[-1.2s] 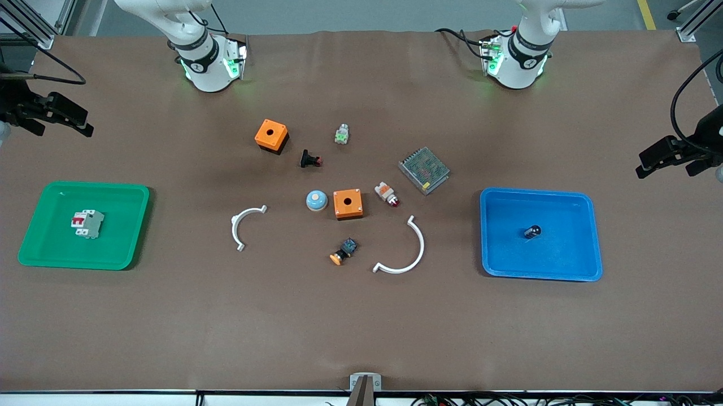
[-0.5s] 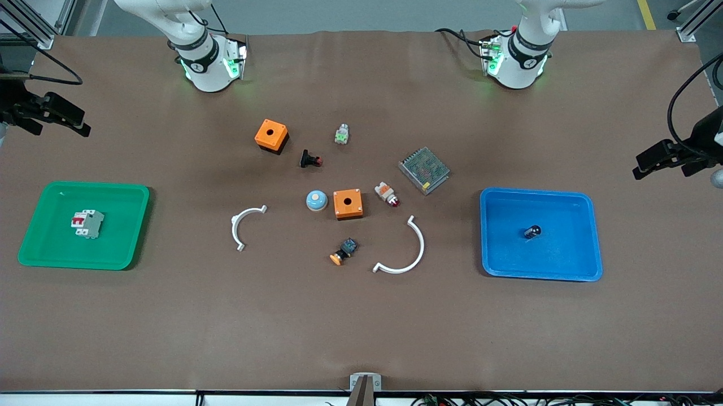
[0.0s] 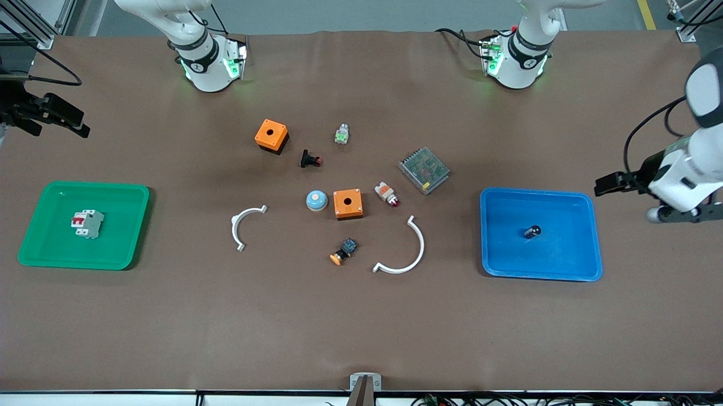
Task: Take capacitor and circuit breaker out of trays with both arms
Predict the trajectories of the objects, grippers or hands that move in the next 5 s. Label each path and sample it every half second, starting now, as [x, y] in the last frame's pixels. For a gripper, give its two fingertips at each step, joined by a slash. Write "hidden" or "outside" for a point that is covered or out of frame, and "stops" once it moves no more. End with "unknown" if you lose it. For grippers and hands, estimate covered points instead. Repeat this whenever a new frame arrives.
small black capacitor: [532, 232] [532, 232] [532, 232] [532, 232] [532, 232] [530, 232] [518, 229] [486, 226] hidden hidden hidden
white and red circuit breaker: [87, 223] [87, 223] [87, 223] [87, 223] [87, 223] [87, 223] [87, 223] [83, 223] [107, 224] [192, 226] [259, 232]
robot's left gripper: [599, 192]/[639, 190] [557, 216]/[591, 215] [525, 233]/[556, 230] [524, 230]/[553, 227] [526, 233]/[546, 231] [530, 234]/[541, 233] [517, 231]/[528, 230] [459, 226]/[471, 223] [413, 242]/[424, 237] [395, 238]/[405, 234] [396, 237]/[405, 233]
robot's right gripper: [42, 132]/[87, 134] [42, 132]/[87, 134] [36, 166]/[77, 171] [28, 201]/[64, 204] [44, 215]/[76, 216] [63, 221]/[93, 221] [70, 226]/[97, 225] [82, 225]/[95, 224] [86, 223]/[100, 221] [190, 228]/[204, 228] [254, 234]/[267, 235]

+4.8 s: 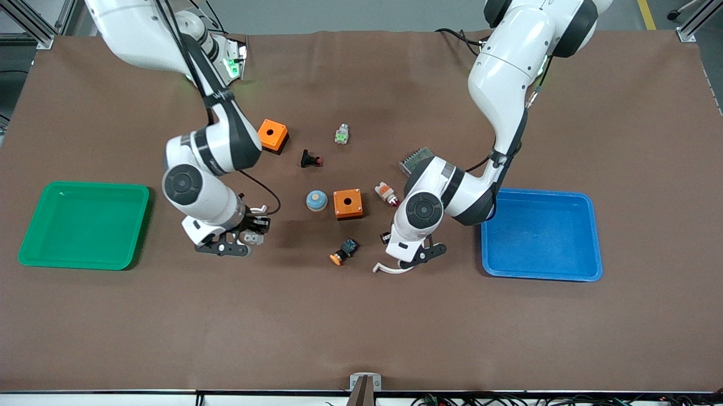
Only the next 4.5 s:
white and red circuit breaker: [255, 229] [267, 238] [275, 236] stops
robot's left gripper: [396, 237]/[405, 233] [392, 238]/[408, 231] [398, 249]/[427, 236] [466, 222]/[503, 212] [529, 178]/[568, 173] [566, 150]/[607, 147] [587, 146]/[629, 143] [608, 141]/[651, 137] [627, 164]/[674, 160] [626, 167]/[673, 163]
robot's right gripper: [248, 230]/[261, 231] [261, 239]/[274, 240] [270, 237]/[282, 239] [244, 238]/[274, 242] [154, 233]/[190, 233] [93, 196]/[132, 197] [67, 182]/[106, 183] [51, 181]/[92, 182] [34, 172]/[77, 173] [26, 155]/[70, 156]

